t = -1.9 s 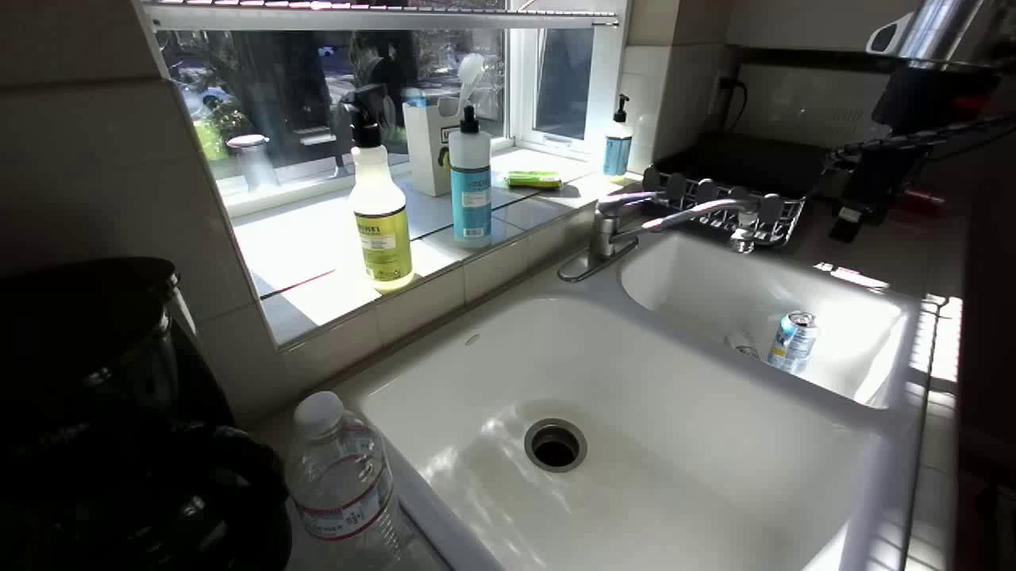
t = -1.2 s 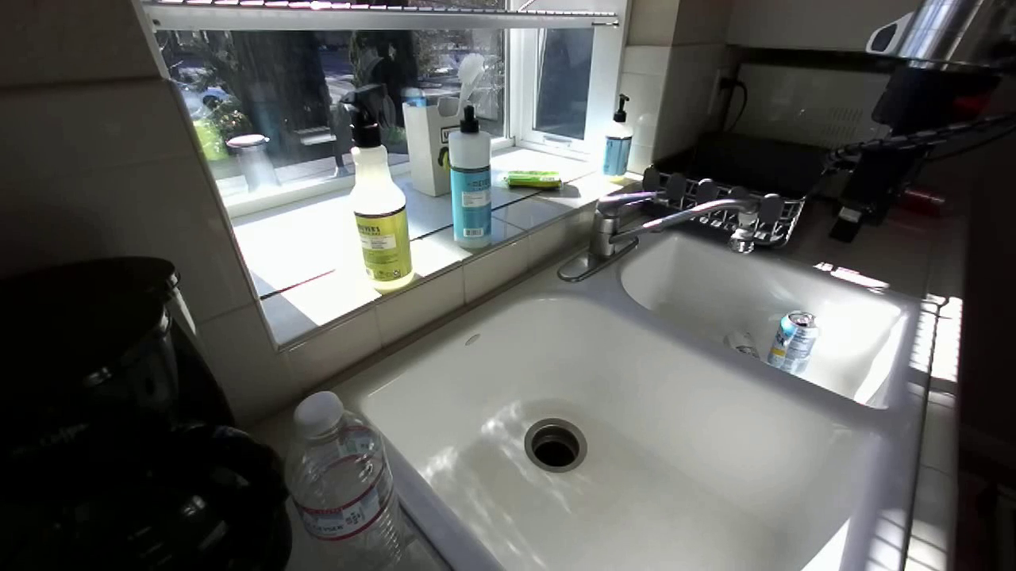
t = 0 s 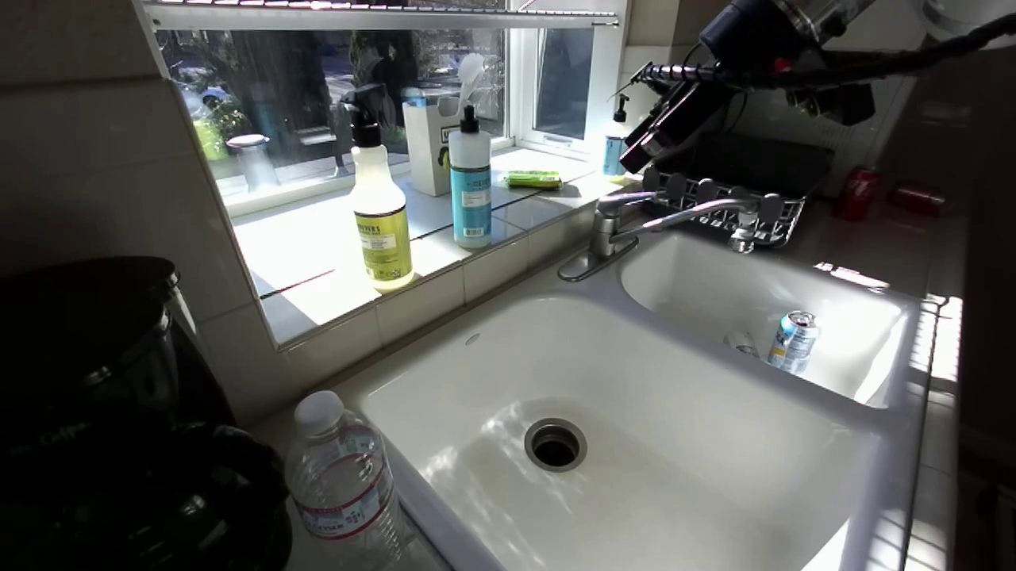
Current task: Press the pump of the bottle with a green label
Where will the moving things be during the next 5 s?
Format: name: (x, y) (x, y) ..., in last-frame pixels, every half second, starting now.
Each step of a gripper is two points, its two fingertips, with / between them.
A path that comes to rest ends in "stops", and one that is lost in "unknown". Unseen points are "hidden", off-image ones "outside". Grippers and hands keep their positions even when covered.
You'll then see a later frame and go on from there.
black robot gripper: (625, 168)/(630, 146) (596, 163)/(596, 139) (584, 162)/(583, 138) (535, 156)/(530, 129) (489, 147)/(477, 127) (447, 139)/(445, 118) (419, 135)/(427, 112) (413, 136)/(422, 114) (409, 136)/(416, 113) (393, 135)/(391, 110) (378, 134)/(366, 106)

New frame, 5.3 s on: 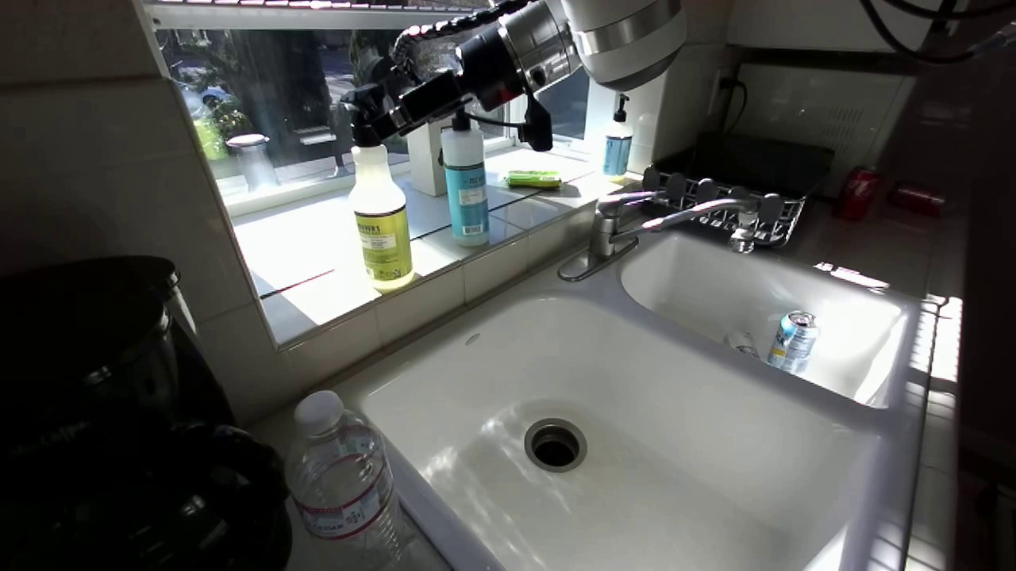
black robot gripper: (370, 133)/(352, 105) (363, 131)/(352, 104) (357, 130)/(352, 103) (351, 135)/(352, 106) (352, 138)/(352, 108) (348, 138)/(357, 111) (345, 134)/(361, 111) stops

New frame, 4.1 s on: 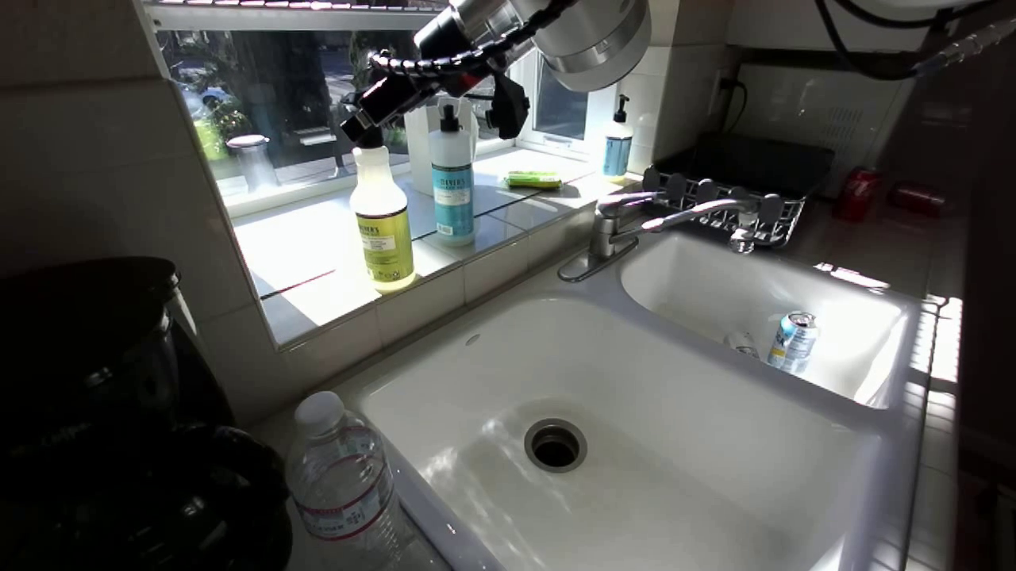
black robot gripper: (346, 133)/(362, 111) (343, 132)/(360, 110) (341, 130)/(359, 109) (338, 128)/(357, 108) (338, 128)/(357, 108) (344, 131)/(358, 109) (355, 138)/(357, 114) (366, 144)/(356, 119) (369, 148)/(356, 121) (370, 152)/(356, 124) (371, 157)/(358, 126)

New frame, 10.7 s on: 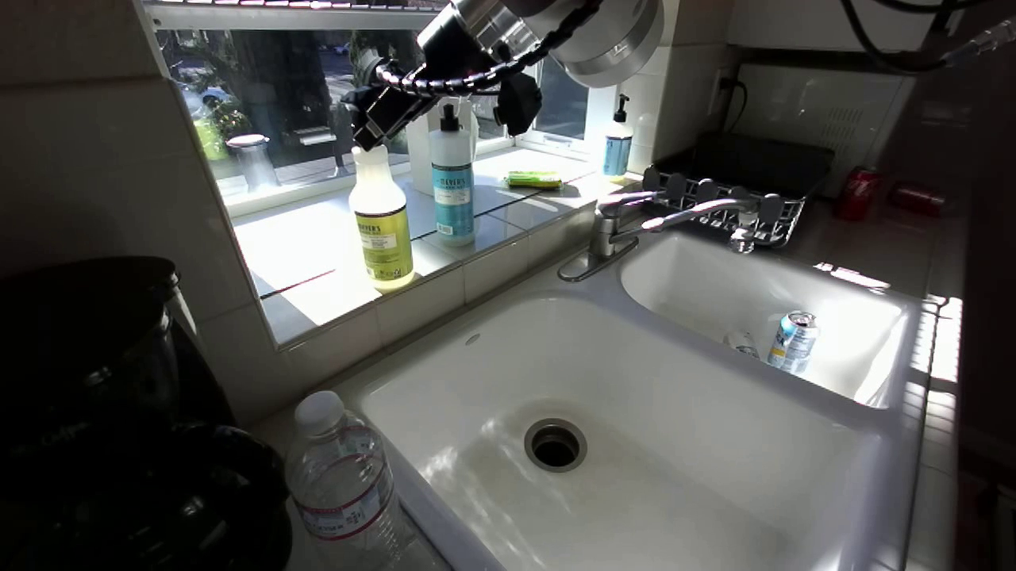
black robot gripper: (359, 147)/(357, 128) (362, 145)/(359, 125) (362, 146)/(359, 126) (362, 147)/(359, 127) (362, 147)/(359, 127) (363, 145)/(359, 122) (377, 131)/(370, 103) (393, 116)/(387, 89) (410, 98)/(407, 73) (433, 77)/(434, 52) (463, 65)/(467, 40)

